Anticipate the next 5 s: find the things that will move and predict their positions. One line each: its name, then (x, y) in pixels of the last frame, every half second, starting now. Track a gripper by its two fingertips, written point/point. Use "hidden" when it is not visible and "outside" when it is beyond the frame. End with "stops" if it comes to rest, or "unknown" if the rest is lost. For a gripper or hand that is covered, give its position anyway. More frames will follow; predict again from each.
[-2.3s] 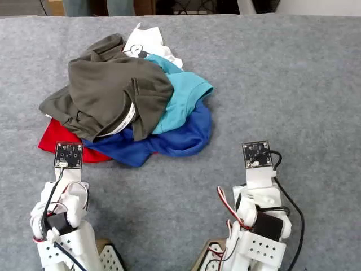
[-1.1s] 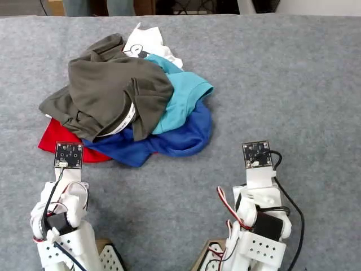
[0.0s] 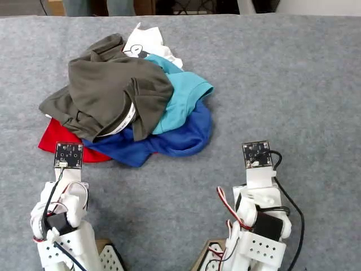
olive green T-shirt: (110, 91) (110, 91) (110, 91) (110, 91) (110, 91) (110, 91) (110, 91) (110, 91) (110, 91) (111, 91) (130, 68)
left gripper: (73, 176)/(79, 176) (73, 176)/(79, 176) (73, 176)/(79, 176) (73, 176)/(79, 176) (73, 176)/(79, 176) (57, 164)/(64, 164) (47, 162)/(56, 161) (55, 173)/(69, 171) (61, 175)/(83, 172) stops
right gripper: (251, 177)/(257, 177) (251, 177)/(257, 177) (251, 177)/(257, 177) (251, 177)/(257, 177) (245, 175)/(251, 174) (226, 152)/(233, 150) (194, 127)/(205, 121) (150, 108)/(168, 99) (130, 100)/(145, 93) (139, 98)/(144, 95) (149, 45)/(155, 42)

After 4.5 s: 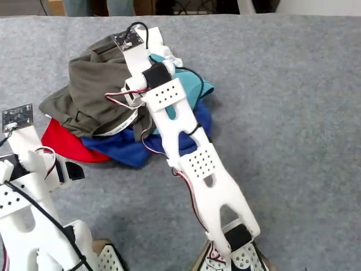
olive green T-shirt: (111, 91) (130, 68) (252, 103) (283, 124) (292, 142) (299, 156) stops
turquoise T-shirt: (164, 92) (164, 92) (163, 92) (158, 90) (153, 89) (144, 88) (117, 91) (90, 95) (73, 93) (55, 92) (24, 102)
royal blue T-shirt: (146, 128) (144, 128) (143, 127) (142, 126) (140, 126) (131, 125) (97, 122) (63, 120) (46, 119) (42, 118) (33, 136)
red T-shirt: (96, 116) (96, 116) (96, 116) (96, 115) (95, 114) (96, 113) (102, 113) (108, 113) (110, 113) (109, 111) (92, 101)
white printed T-shirt: (158, 79) (158, 79) (158, 79) (158, 79) (158, 79) (158, 80) (158, 81) (159, 83) (159, 84) (145, 79) (67, 78)
left gripper: (61, 176)/(83, 173) (61, 176)/(83, 173) (78, 154)/(102, 153) (91, 134)/(110, 133) (102, 113)/(115, 112) (110, 93)/(119, 93) (102, 81)/(119, 80) (94, 68)/(120, 66) (121, 95)/(146, 97) (105, 97)/(114, 98) outside
right gripper: (139, 98)/(144, 95) (149, 45)/(155, 42) (288, 73)/(294, 73) (300, 100)/(306, 101) (281, 127)/(286, 128) (265, 148)/(270, 150) stops

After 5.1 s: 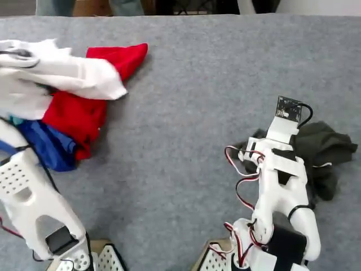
turquoise T-shirt: (17, 104) (16, 103) (15, 102) (13, 103) hidden hidden (25, 93) hidden hidden hidden hidden
royal blue T-shirt: (31, 140) (31, 140) (31, 140) (31, 140) (32, 141) (32, 142) (32, 143) (33, 144) (30, 146) (28, 150) (28, 152)
red T-shirt: (87, 99) (89, 98) (91, 97) (88, 98) (76, 103) (81, 105) (91, 105) (90, 105) (71, 103) (53, 109) (53, 113)
white printed T-shirt: (48, 77) (47, 78) (47, 79) (39, 78) (29, 85) (32, 90) (39, 90) (39, 90) (32, 84) (26, 82) (27, 84)
left gripper: outside outside (107, 90)/(115, 90) (88, 85)/(94, 85) outside outside outside (59, 120)/(75, 120) (45, 117)/(51, 117) outside (46, 82)/(70, 77)

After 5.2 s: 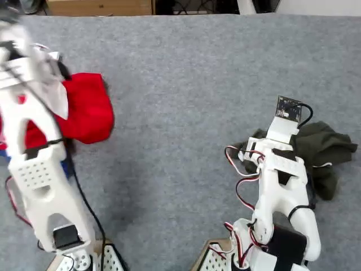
olive green T-shirt: (299, 156) (299, 156) (298, 155) (298, 155) (225, 142) (182, 137) (182, 144) (192, 152) (217, 160) (227, 164) (227, 164)
red T-shirt: (53, 113) (40, 116) (28, 118) (15, 120) stops
white printed T-shirt: (27, 84) (25, 78) (22, 73) (20, 68) stops
left gripper: (46, 82)/(70, 77) outside outside outside outside outside outside outside outside outside (0, 172)/(12, 158)
right gripper: (265, 148)/(270, 150) (264, 148)/(269, 149) (263, 147)/(268, 149) (262, 147)/(267, 148) (174, 107)/(179, 104) (147, 94)/(152, 89) (212, 122)/(216, 119) (263, 143)/(269, 139) (295, 152)/(305, 145) (287, 128)/(304, 115) (192, 141)/(198, 122)

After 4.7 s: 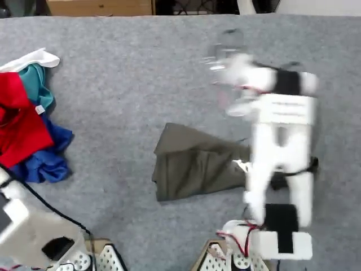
olive green T-shirt: (227, 164) (227, 164) (227, 163) (227, 163) (227, 158) (232, 143) (258, 142) (279, 145) (292, 147) stops
left gripper: outside (0, 172)/(12, 158) (0, 172)/(13, 158) (0, 172)/(14, 158) (4, 171)/(19, 157) (37, 159)/(57, 150) (122, 140)/(145, 144) (181, 130)/(199, 139) (221, 117)/(238, 129) (228, 117)/(240, 133) (230, 119)/(237, 130)
right gripper: (240, 119)/(254, 103) (160, 156)/(161, 134) (161, 153)/(162, 137) (163, 149)/(163, 140) (171, 135)/(172, 130) (221, 90)/(225, 87) (315, 111)/(320, 109) (341, 132)/(345, 131) (356, 144)/(360, 143) stops

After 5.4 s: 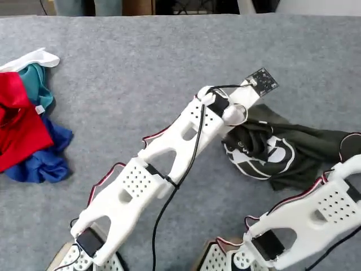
olive green T-shirt: (292, 147) (290, 142) (277, 120) (245, 108) (218, 139) (212, 152) (205, 137) (199, 122) (196, 125) (196, 139) (196, 146)
left gripper: (232, 121)/(235, 125) (224, 109)/(227, 112) (185, 70)/(190, 74) (97, 65)/(102, 68) (30, 118)/(38, 119) (43, 124)/(50, 126) (66, 102)/(72, 104) (89, 80)/(94, 81) (100, 99)/(104, 101) (102, 147)/(107, 150) (100, 163)/(104, 165)
right gripper: (356, 141)/(360, 141) (356, 140)/(360, 139) outside outside outside outside outside (268, 50)/(273, 49) (270, 78)/(275, 76) (273, 125)/(278, 123) (279, 155)/(284, 152)

